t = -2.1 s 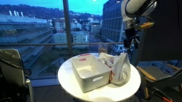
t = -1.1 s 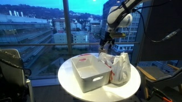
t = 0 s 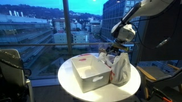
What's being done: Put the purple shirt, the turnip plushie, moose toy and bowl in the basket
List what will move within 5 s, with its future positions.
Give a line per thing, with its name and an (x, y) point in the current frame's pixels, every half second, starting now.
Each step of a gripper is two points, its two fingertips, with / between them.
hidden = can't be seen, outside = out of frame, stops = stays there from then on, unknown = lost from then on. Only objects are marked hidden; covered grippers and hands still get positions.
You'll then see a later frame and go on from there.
purple checkered shirt: hidden hidden hidden hidden hidden hidden hidden hidden (119, 70) (118, 61) (117, 49)
gripper: (114, 59)/(107, 56) (118, 64)/(110, 62) (117, 65)/(110, 64) (117, 67)/(109, 66) (120, 70)/(113, 69) (118, 71)/(113, 70) (115, 71)/(115, 71) (115, 68)/(115, 68) (118, 63)/(117, 63) (119, 52)/(118, 52) (118, 34)/(117, 34)

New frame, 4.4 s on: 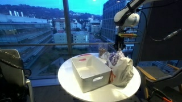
purple checkered shirt: (118, 64) (118, 51) (107, 41) (93, 37) (83, 47) (85, 57) (87, 67) (88, 73) stops
gripper: (119, 55)/(118, 55) (118, 38)/(118, 38) (108, 19)/(107, 19) (88, 11)/(88, 12) (79, 28)/(79, 29) (82, 46)/(82, 47) (85, 61)/(84, 62) (89, 59)/(84, 61) (102, 50)/(95, 52) (116, 56)/(107, 57) (122, 61)/(113, 60)

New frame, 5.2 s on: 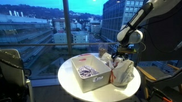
red turnip plushie: hidden hidden hidden hidden hidden hidden hidden hidden (113, 60) (107, 49) (103, 58)
gripper: (123, 63)/(114, 62) (123, 69)/(114, 68) (120, 69)/(112, 69) (122, 65)/(115, 65) (122, 68)/(115, 69) (121, 69)/(116, 70) (119, 70)/(118, 70) (118, 64)/(117, 64) (118, 55)/(117, 55) (112, 41)/(112, 42) (97, 45)/(96, 45)

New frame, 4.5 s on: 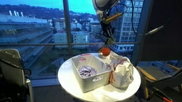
red turnip plushie: (106, 48) (103, 59) (100, 70) (99, 75) stops
gripper: (111, 40)/(111, 41) (96, 46)/(96, 46) (94, 52)/(91, 54) (107, 47)/(101, 49) (121, 54)/(114, 56) (125, 63)/(117, 65) (122, 69)/(114, 70) (123, 69)/(115, 70) (123, 71)/(116, 73) (121, 72)/(118, 73) (121, 72)/(120, 72)

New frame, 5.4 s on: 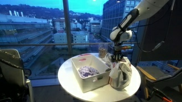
brown moose toy: (119, 66) (116, 54) (104, 51) (95, 60) (91, 64) (90, 66) stops
gripper: (118, 64)/(117, 64) (112, 51)/(112, 51) (101, 46)/(100, 46) (91, 57)/(90, 58) (93, 51)/(89, 54) (106, 52)/(101, 54) (117, 58)/(111, 60) (122, 63)/(117, 66) (126, 70)/(121, 73) (123, 75)/(119, 77) (120, 73)/(118, 74)

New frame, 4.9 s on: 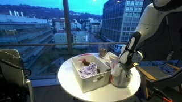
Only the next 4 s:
black bowl: hidden hidden (122, 57) (125, 56) (128, 51) (118, 50) (101, 53) (92, 61) (92, 67)
white and red plastic bag: (119, 71) (119, 70) (122, 68) stops
gripper: (120, 74)/(118, 75) (119, 65)/(119, 65) (119, 54)/(119, 54) (128, 50)/(128, 50) (136, 41)/(136, 41) (122, 37)/(122, 38) (105, 45)/(105, 45) (96, 56)/(96, 56) (91, 59)/(89, 61)

